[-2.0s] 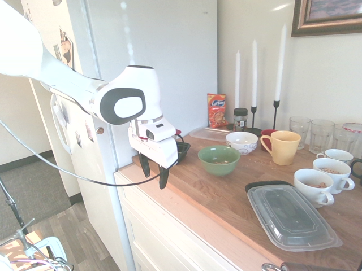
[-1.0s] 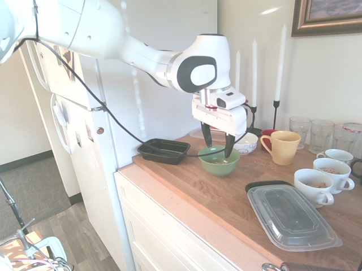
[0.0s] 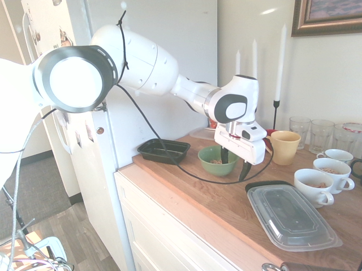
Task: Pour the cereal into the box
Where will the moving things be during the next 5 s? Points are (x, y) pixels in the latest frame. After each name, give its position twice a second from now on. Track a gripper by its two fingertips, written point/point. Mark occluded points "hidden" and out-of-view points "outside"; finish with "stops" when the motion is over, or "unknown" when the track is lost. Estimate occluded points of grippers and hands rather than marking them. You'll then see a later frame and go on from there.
green bowl: (218, 160) (218, 160) (219, 161) (218, 160) (217, 158) (209, 149) (199, 137) (190, 126) (187, 128) (188, 128) (191, 128)
cereal: (217, 163) (217, 163) (219, 163) hidden hidden hidden hidden hidden hidden (176, 148) (172, 153)
robot gripper: (225, 168)/(240, 181) (225, 168)/(239, 181) (227, 170)/(234, 177) (227, 167)/(232, 171) (226, 162)/(230, 166) (219, 150)/(223, 153) (209, 134)/(213, 136) (199, 120)/(204, 121) (194, 120)/(198, 119) stops

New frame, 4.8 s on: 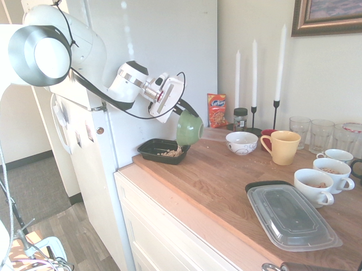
green bowl: (189, 128) (192, 128) (191, 129) (191, 128) (192, 127) (192, 127) (194, 125) (205, 113) (202, 121) (213, 137) (220, 152)
robot gripper: (195, 119)/(199, 117) (197, 117)/(200, 116) (195, 117)/(198, 115) (195, 115)/(198, 113) (195, 115)/(198, 112) (196, 114)/(199, 112) (198, 112)/(201, 110) (212, 103)/(216, 102) (212, 119)/(216, 120) (223, 140)/(227, 142) (229, 156)/(233, 159)

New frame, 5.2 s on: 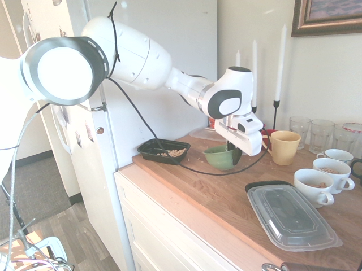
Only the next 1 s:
robot gripper: (231, 161)/(234, 165) (232, 162)/(235, 165) (231, 166)/(235, 172)

